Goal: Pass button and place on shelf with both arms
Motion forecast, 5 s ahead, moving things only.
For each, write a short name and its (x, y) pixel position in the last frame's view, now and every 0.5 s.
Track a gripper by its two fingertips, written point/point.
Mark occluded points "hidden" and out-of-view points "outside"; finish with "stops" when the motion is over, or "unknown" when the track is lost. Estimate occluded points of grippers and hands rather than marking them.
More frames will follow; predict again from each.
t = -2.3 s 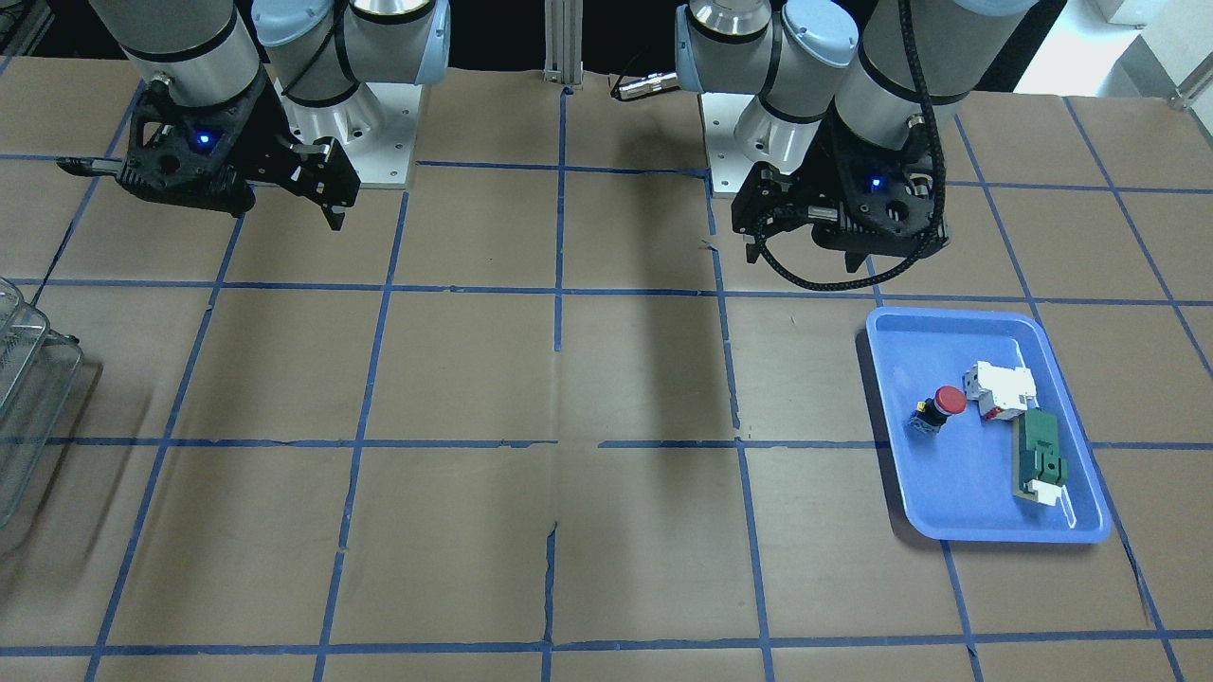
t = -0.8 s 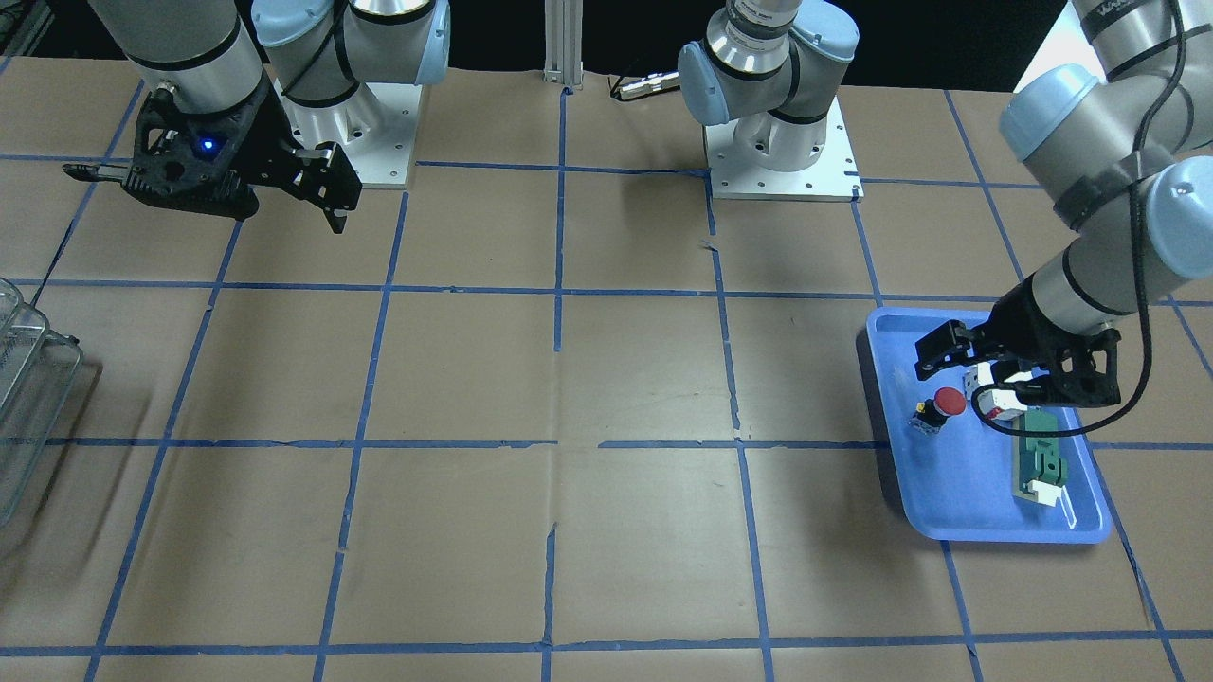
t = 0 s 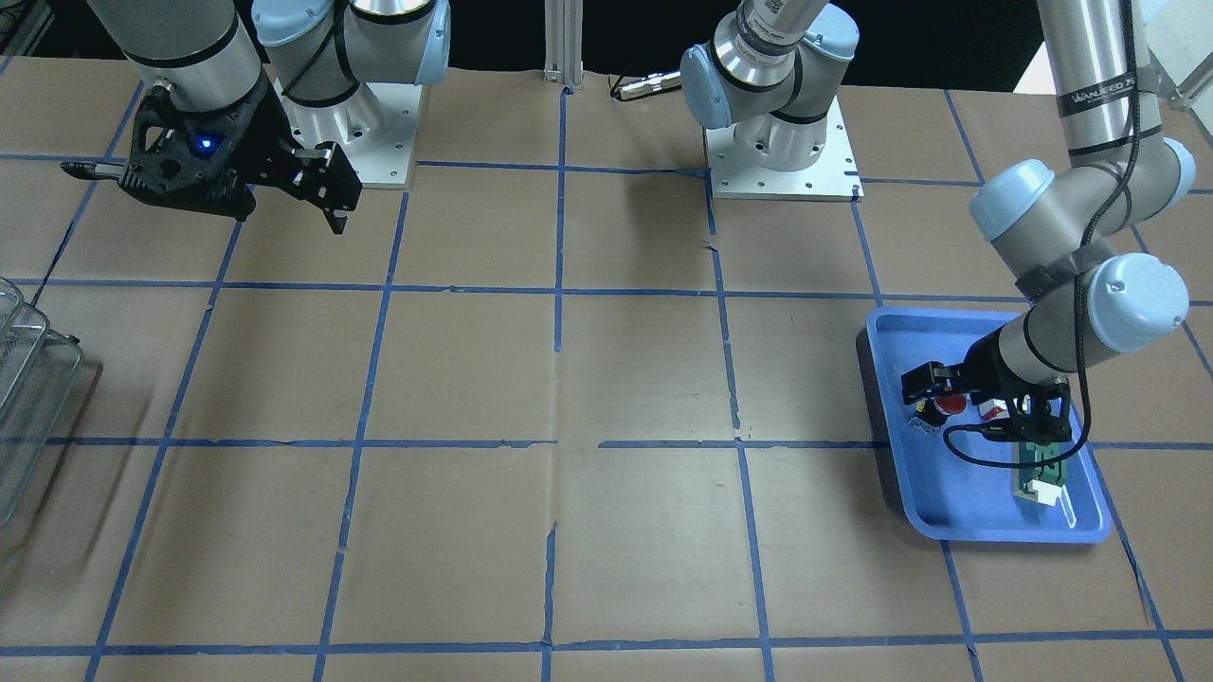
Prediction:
red push button: (938, 409) (942, 413) (946, 417) (920, 407) (798, 352) (677, 297) (591, 250) (544, 212) (496, 174) (483, 163) (483, 164)
robot's left gripper: (969, 400)/(907, 399) (954, 399)/(911, 399) (949, 402)/(925, 402) (945, 408)/(922, 406) (835, 371)/(819, 362) (668, 302)/(659, 287) (576, 209)/(571, 199) (518, 164)/(515, 155) (493, 141)/(491, 132) stops
robot's right gripper: (343, 230)/(256, 218) (372, 235)/(298, 213) (441, 235)/(397, 201) (432, 252)/(410, 209) (425, 269)/(418, 219) (414, 260)/(424, 202) (395, 248)/(415, 182) (410, 209)/(431, 149) (425, 199)/(446, 134) (428, 194)/(452, 126) (447, 185)/(469, 117)

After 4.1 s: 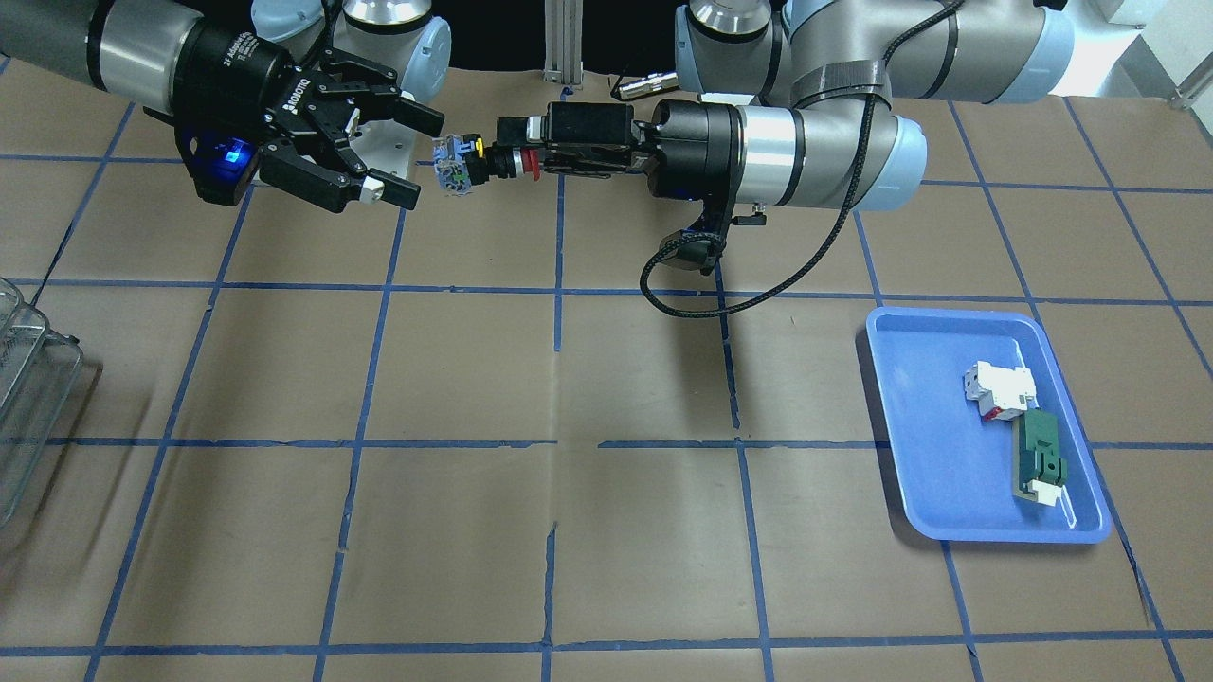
red push button: (483, 163) (483, 164) (483, 164) (483, 161) (482, 153) (481, 149) (443, 171) (362, 218) (282, 265) (225, 297) hidden
robot's left gripper: (491, 140)/(489, 130) (491, 143)/(488, 132) (491, 145)/(488, 136) (491, 144)/(488, 134) (490, 136)/(488, 127) (490, 132)/(488, 124) (501, 138)/(496, 116) (564, 191)/(537, 170) (677, 255)/(624, 255) (805, 271)/(734, 285) (876, 279)/(789, 285)
robot's right gripper: (425, 200)/(446, 134) (435, 188)/(458, 121) (452, 185)/(473, 116) (461, 187)/(480, 116) (479, 172)/(489, 134) (482, 167)/(489, 138) (482, 166)/(489, 138) (448, 192)/(457, 168) (295, 266)/(306, 251) (155, 320)/(148, 310) outside

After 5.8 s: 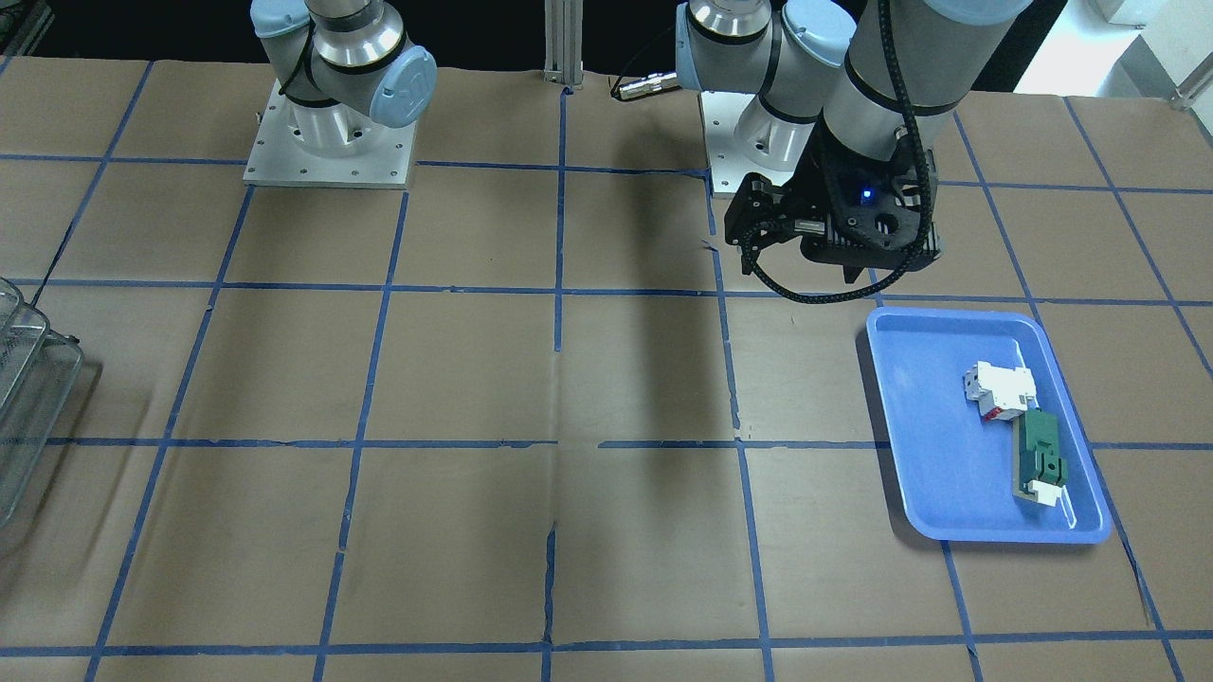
robot's right gripper: outside outside outside outside outside outside (114, 294)/(21, 286) (294, 269)/(201, 268) (347, 226)/(259, 224) (351, 213)/(262, 212) (350, 211)/(262, 210)

